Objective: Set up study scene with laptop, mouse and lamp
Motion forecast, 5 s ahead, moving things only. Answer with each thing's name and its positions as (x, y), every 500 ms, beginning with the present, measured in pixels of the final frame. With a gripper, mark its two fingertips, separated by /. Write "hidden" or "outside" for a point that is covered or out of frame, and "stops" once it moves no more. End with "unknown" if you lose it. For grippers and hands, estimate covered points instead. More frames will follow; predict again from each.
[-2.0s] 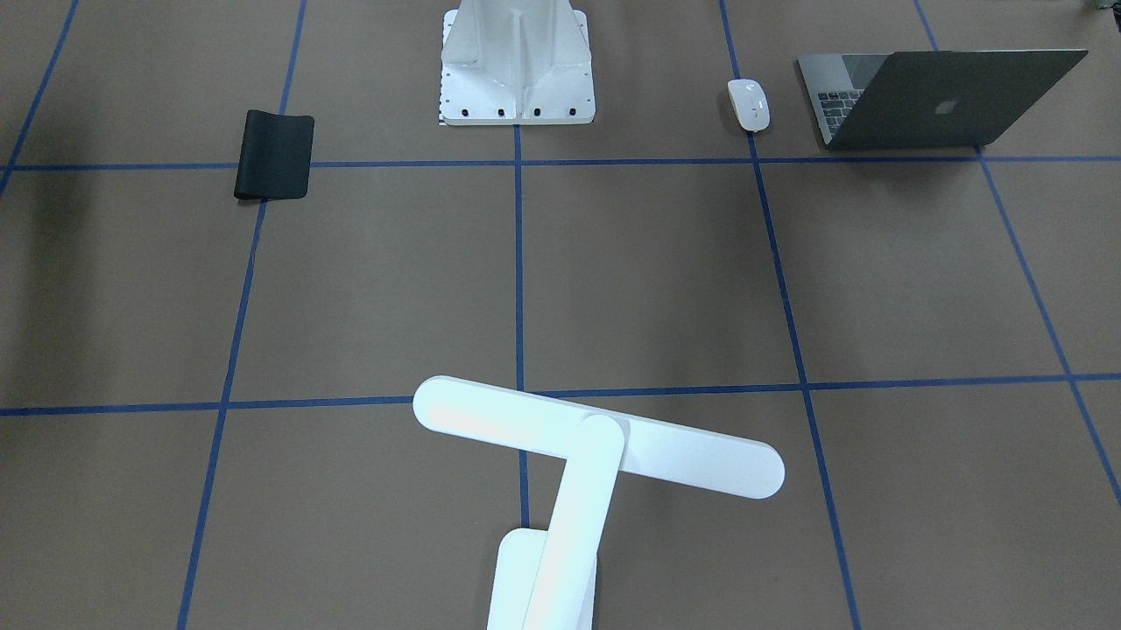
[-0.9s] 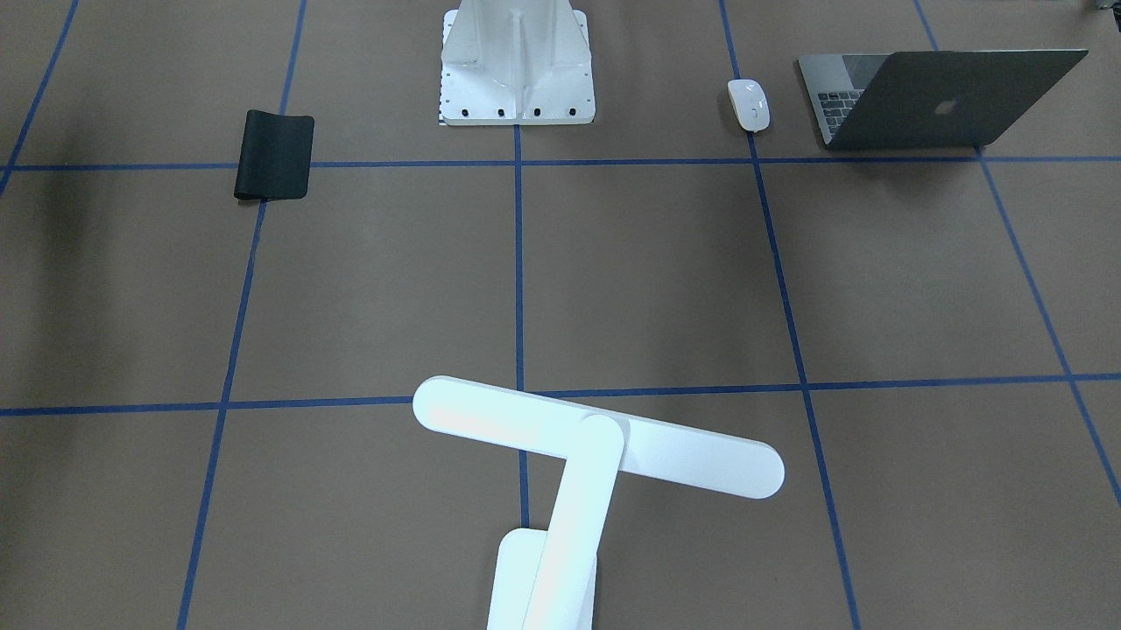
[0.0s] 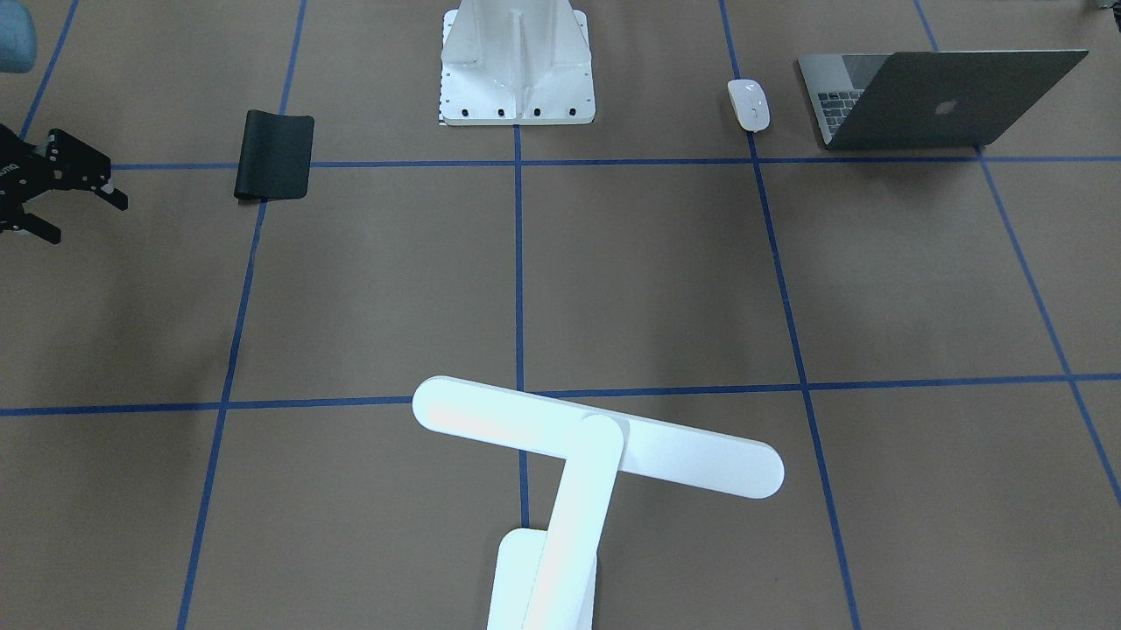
robot's left gripper: outside outside/(1097, 50) (1089, 84)/(1046, 34) (1051, 91)/(1020, 35) (1023, 98)/(999, 41) (1018, 94)/(995, 37) (1012, 94)/(996, 36) (1011, 86)/(999, 29) (1012, 95)/(1002, 41) (1013, 102)/(1004, 51) (1009, 98)/(1002, 61)
robot's right gripper: (170, 209)/(106, 232) (222, 181)/(163, 205) stops

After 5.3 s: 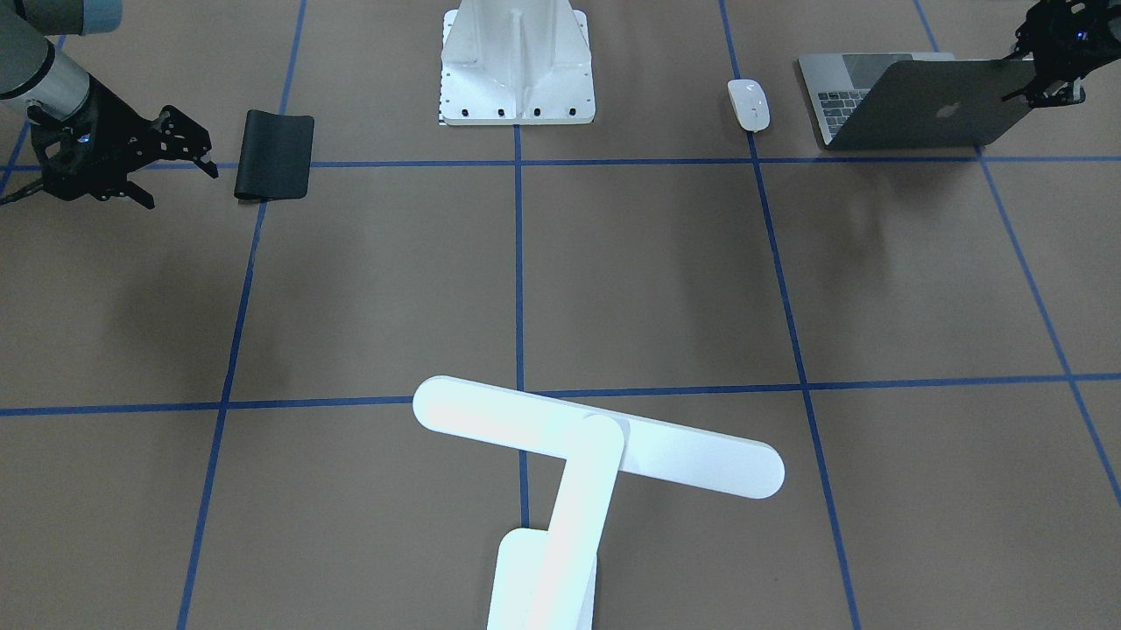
grey laptop: (930, 100) (907, 93) (910, 97) (914, 101) (920, 115) (929, 139) (901, 166) (851, 193) (801, 221) (774, 246) (760, 269)
robot's left gripper: (1007, 96)/(1002, 67) (1005, 81)/(1005, 78) (1012, 73)/(1012, 69) (1019, 74)/(1018, 71) (1025, 90)/(1024, 87) (1047, 104)/(1046, 100) (1057, 150)/(1055, 147) (1000, 178)/(998, 175) (873, 191)/(872, 187) (838, 216)/(837, 211) (815, 251)/(814, 247)
robot's right gripper: (218, 174)/(159, 202) (218, 174)/(159, 202) (219, 173)/(160, 202) (218, 173)/(159, 202) (217, 173)/(158, 202) (217, 175)/(158, 203) (205, 173)/(146, 198) (195, 170)/(135, 194) stops

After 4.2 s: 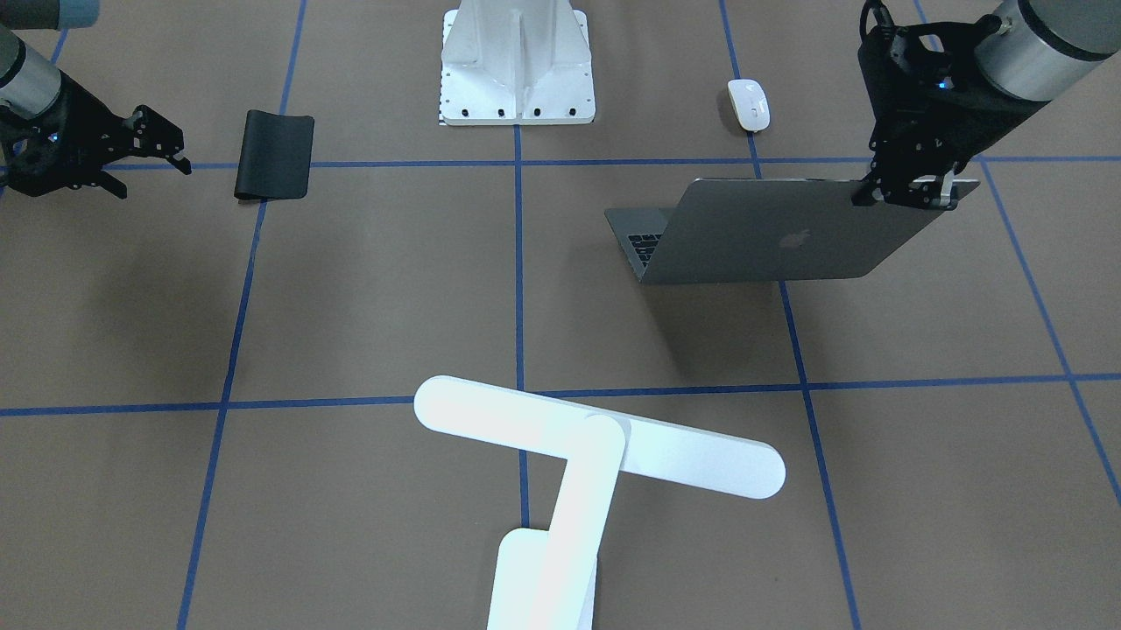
grey laptop: (783, 231) (769, 254) (755, 277) (744, 297) (734, 315) (726, 331) (719, 343) (713, 351) (706, 357) (700, 361) (695, 364)
robot's left gripper: (861, 199)/(860, 195) (823, 230)/(822, 226) (813, 257)/(812, 252) (800, 283)/(799, 278) (794, 301)/(793, 296) (786, 326)/(785, 322) (786, 354)/(785, 350) (774, 361)/(773, 357) (778, 377)/(778, 373) (776, 396)/(775, 390) (779, 412)/(770, 376)

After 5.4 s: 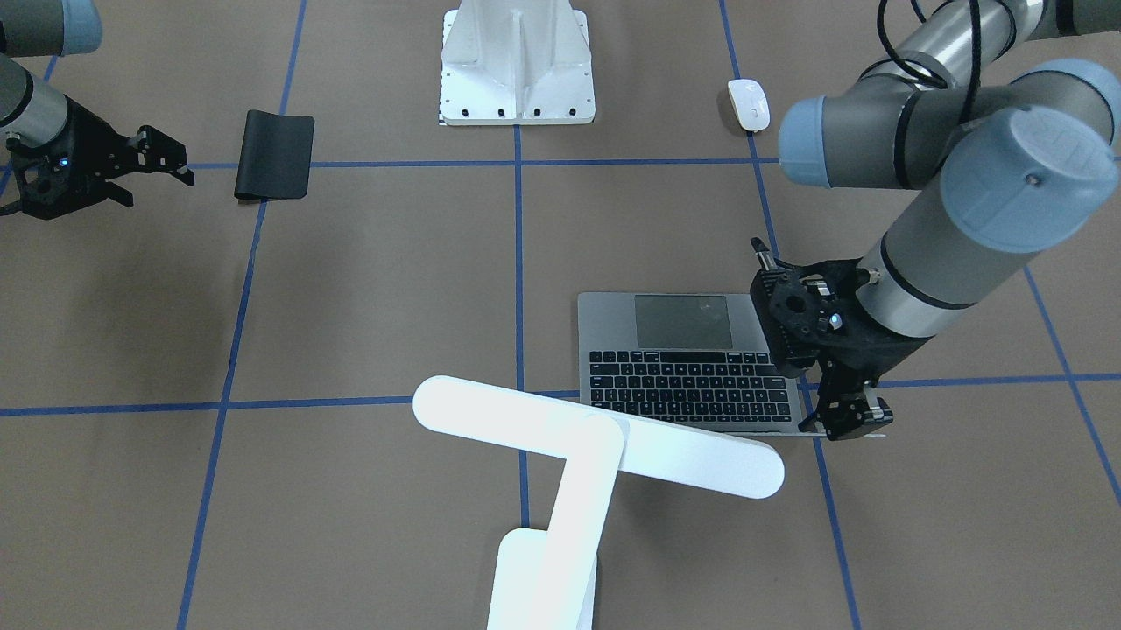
black mouse pad: (275, 156) (275, 156) (275, 156) (275, 156) (275, 156) (275, 156) (279, 155) (285, 153) (285, 159) (281, 168) (270, 202)
robot's left gripper: (808, 418)/(788, 360) (890, 354)/(839, 294) (942, 250)/(877, 209) (947, 213)/(879, 184) (938, 208)/(871, 180) (939, 209)/(872, 181) (939, 209)/(872, 181) (941, 209)/(874, 181) (941, 209)/(875, 181) (943, 209)/(876, 181) (953, 193)/(887, 168)
robot's right gripper: (195, 179)/(138, 199) (236, 158)/(184, 177) (292, 142)/(241, 157) (282, 135)/(231, 147) (284, 138)/(233, 149) (286, 145)/(238, 156) (281, 150)/(246, 158) (267, 155)/(257, 157) (264, 158)/(262, 158) (259, 163)/(258, 163) (237, 186)/(236, 186)

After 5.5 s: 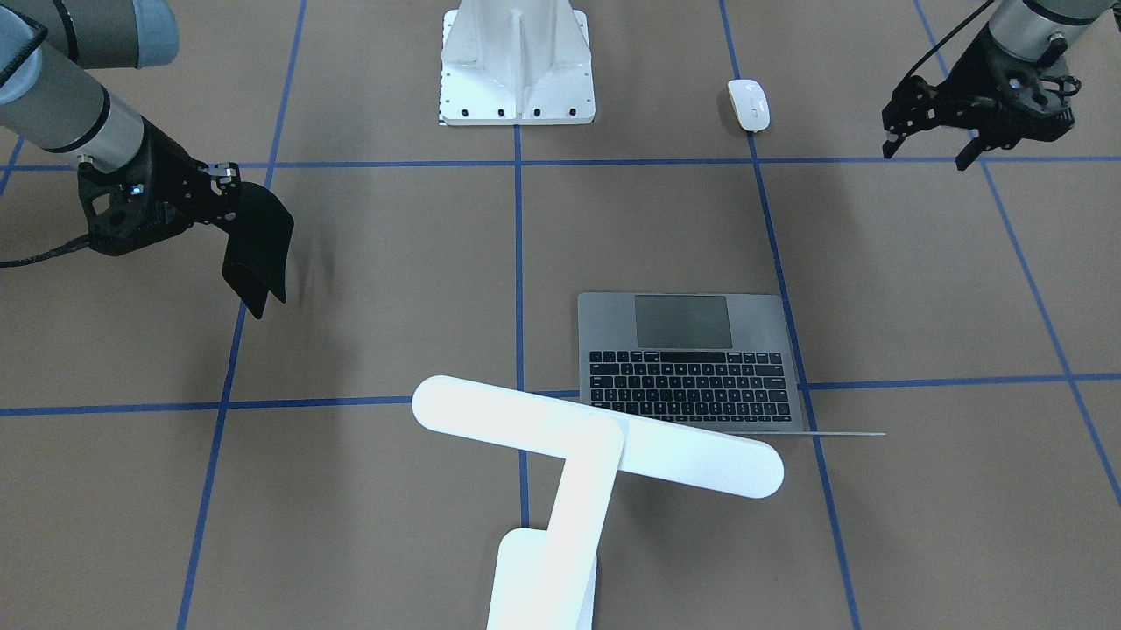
black mouse pad: (257, 243) (297, 297) (336, 342) (368, 321) (396, 311) (410, 340) (424, 367) stops
robot's left gripper: (956, 165)/(889, 153) (928, 146)/(869, 139) (903, 144)/(847, 140) (900, 144)/(844, 139) (900, 145)/(844, 141) (893, 144)/(837, 141) (842, 131)/(790, 134) (808, 110)/(757, 111) (790, 101)/(740, 101) (779, 105)/(731, 104) (779, 108)/(732, 108)
robot's right gripper: (242, 224)/(240, 224) (268, 283)/(266, 283) (336, 336)/(334, 337) (382, 307)/(380, 307) (394, 282)/(388, 284) (422, 266)/(367, 284) (411, 260)/(331, 289) (383, 277)/(312, 312) (373, 284)/(302, 319) stops

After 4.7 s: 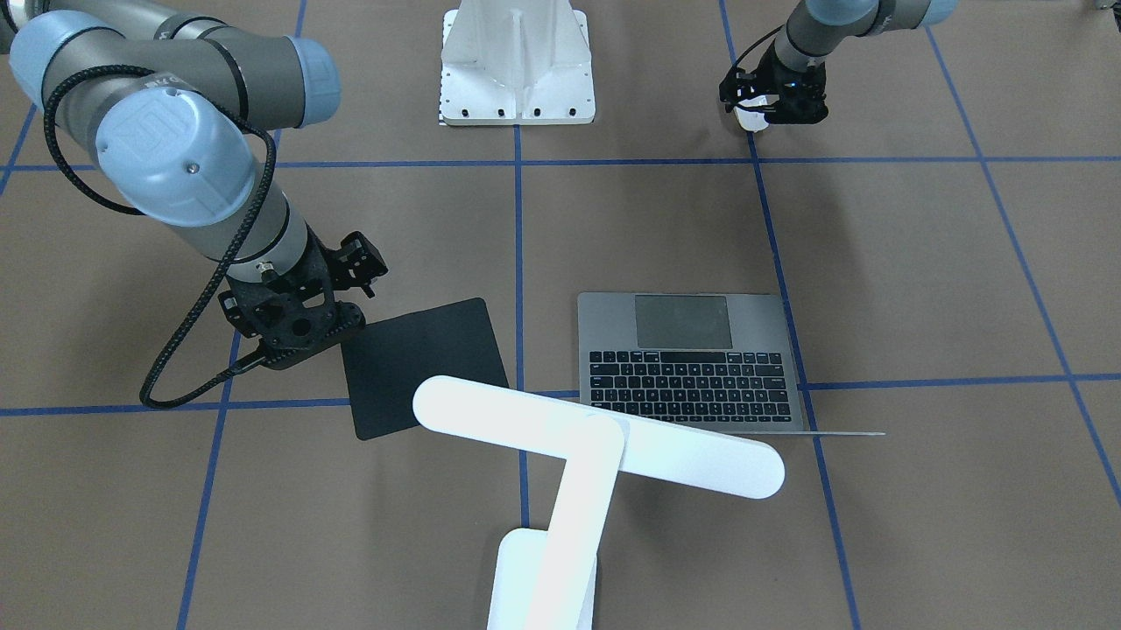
white computer mouse: (748, 105) (748, 105) (748, 105) (745, 105) (742, 105) (740, 103) (736, 112) (732, 122) (694, 166) (654, 211) (604, 277)
robot's left gripper: (778, 108)/(730, 107) (777, 106)/(731, 107) (768, 100)/(727, 101) (759, 100)/(722, 101) (754, 100)/(722, 101) (752, 99)/(721, 99) (748, 96)/(717, 95) (744, 121)/(711, 115) (701, 166)/(663, 160) (655, 236)/(614, 231) (589, 294)/(545, 291)
robot's right gripper: (371, 289)/(300, 325) (375, 290)/(303, 325) (375, 292)/(303, 327) (374, 292)/(302, 327) (374, 292)/(302, 327) (372, 291)/(300, 326) (370, 281)/(298, 317) (363, 272)/(290, 308) (355, 269)/(282, 305) (337, 273)/(264, 308) (316, 275)/(241, 308)

